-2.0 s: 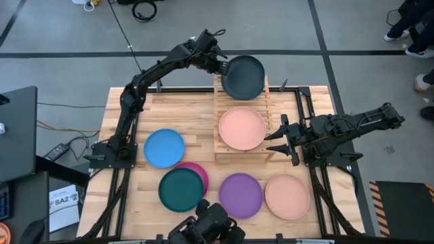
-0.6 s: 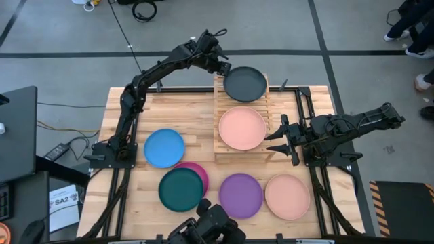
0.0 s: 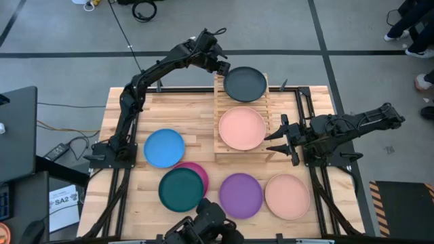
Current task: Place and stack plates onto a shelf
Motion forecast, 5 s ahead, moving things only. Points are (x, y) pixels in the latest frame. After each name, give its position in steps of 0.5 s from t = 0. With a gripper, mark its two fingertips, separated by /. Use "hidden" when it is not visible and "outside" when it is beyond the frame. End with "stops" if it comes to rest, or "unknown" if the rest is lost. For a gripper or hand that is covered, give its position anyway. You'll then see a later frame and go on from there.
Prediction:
robot's left gripper: (223, 70)/(228, 71) (218, 75)/(221, 78) (210, 93)/(212, 99) (200, 122)/(200, 130) (185, 137)/(186, 145) (157, 163)/(163, 167) (151, 175)/(157, 178) (155, 181)/(162, 183) (157, 184)/(163, 185) (159, 186)/(163, 187) (161, 186)/(161, 186)

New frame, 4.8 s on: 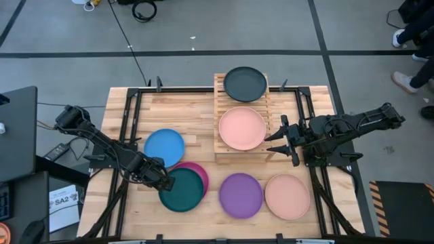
dark green plate: (181, 190) (180, 193) (186, 199) (198, 193) (213, 155) (217, 126) (215, 105) (214, 88) (214, 87) (216, 88) (217, 90)
robot's left gripper: (160, 186)/(162, 187) (161, 186)/(161, 186) (165, 190)/(165, 190) (182, 179)/(182, 179) (196, 142)/(196, 142) (198, 105)/(198, 105) (193, 84)/(193, 84) (191, 82)/(191, 82) (190, 81)/(190, 81) (192, 84)/(192, 84) (192, 84)/(192, 84)
robot's right gripper: (266, 149)/(265, 141) (266, 149)/(265, 141) (266, 149)/(265, 141) (266, 148)/(264, 140) (265, 130)/(265, 123) (263, 118)/(264, 111) (257, 107)/(262, 101) (246, 101)/(251, 95) (240, 98)/(245, 93) (236, 94)/(241, 90) (238, 89)/(241, 87)

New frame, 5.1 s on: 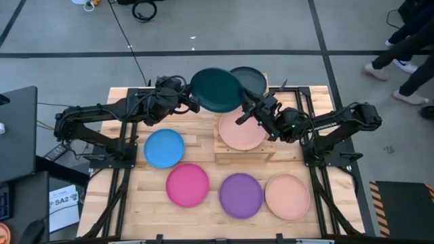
dark green plate: (217, 90) (219, 89) (220, 90) (234, 80) (252, 65) (253, 63) (247, 67) (246, 74) (245, 78) stops
robot's left gripper: (192, 84)/(192, 84) (194, 86)/(194, 86) (194, 87)/(198, 90) (195, 89)/(200, 93) (200, 95)/(205, 100) stops
robot's right gripper: (239, 89)/(240, 87) (242, 85)/(242, 85) (243, 84)/(243, 84) (259, 74)/(259, 74) (278, 62)/(278, 62) (275, 60)/(275, 60) (264, 56)/(264, 56) (261, 63)/(261, 63) (259, 68)/(259, 68) stops

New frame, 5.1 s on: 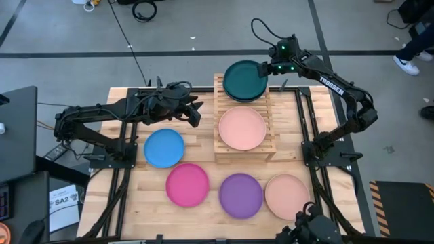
robot's left gripper: (198, 97)/(203, 102) (198, 97)/(203, 102) (198, 97)/(203, 102) (196, 108)/(200, 113) (196, 121)/(199, 128) (197, 149)/(198, 155) (198, 152)/(199, 159) stops
robot's right gripper: (257, 69)/(261, 68) (256, 69)/(263, 67) (258, 63)/(265, 60) (266, 88)/(272, 82) (276, 122)/(280, 114) (278, 165)/(279, 154) (286, 180)/(286, 169) (290, 176)/(291, 166) (290, 179)/(291, 169) (290, 180)/(291, 170) (293, 179)/(293, 175)

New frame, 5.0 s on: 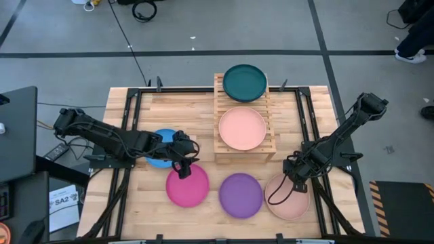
light pink plate: (288, 197) (291, 200) (293, 207) (287, 211) (261, 189) (246, 149) (243, 128) (244, 124) (245, 125) (244, 126) (243, 128)
robot's right gripper: (293, 179)/(293, 175) (294, 179)/(294, 179) (295, 184)/(295, 184) (290, 189)/(290, 189) (268, 167)/(268, 167) (258, 133)/(258, 132) (259, 116)/(259, 116) (263, 116)/(264, 116) stops

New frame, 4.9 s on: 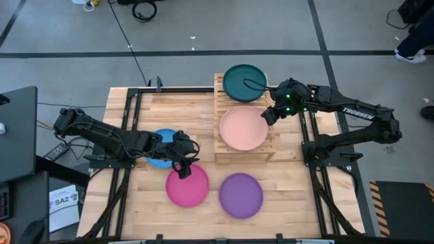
robot's right gripper: (261, 116)/(265, 114) (260, 115)/(266, 112) (267, 116)/(271, 111) (262, 142)/(264, 136) (265, 158)/(266, 151) (264, 186)/(263, 176) (259, 197)/(259, 187) stops

